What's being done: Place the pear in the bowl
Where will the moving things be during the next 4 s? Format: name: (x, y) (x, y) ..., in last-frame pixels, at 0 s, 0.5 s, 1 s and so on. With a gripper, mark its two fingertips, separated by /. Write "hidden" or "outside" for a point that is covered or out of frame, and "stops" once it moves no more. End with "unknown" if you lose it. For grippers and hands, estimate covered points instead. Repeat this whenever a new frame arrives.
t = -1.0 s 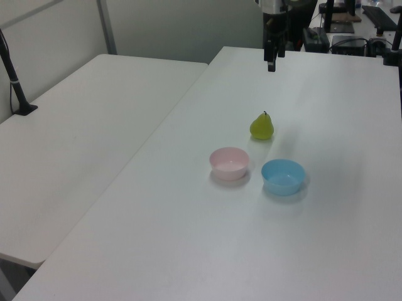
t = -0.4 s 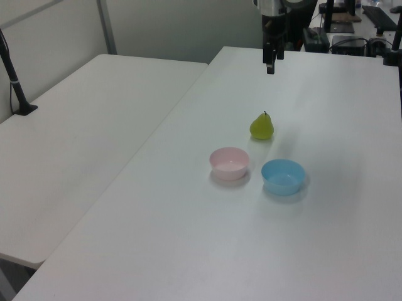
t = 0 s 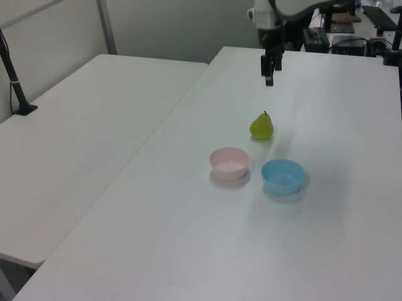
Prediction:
green pear: (262, 127) (262, 127) (262, 127) (258, 124) (245, 115) (234, 135) (228, 158) stops
gripper: (278, 71)/(270, 85) (267, 108)/(261, 124) (267, 119)/(265, 134) (266, 119)/(264, 130) (254, 100)/(251, 109) (241, 131)/(238, 142) (236, 148)/(231, 165) (236, 108)/(227, 123) (282, 49)/(270, 58)

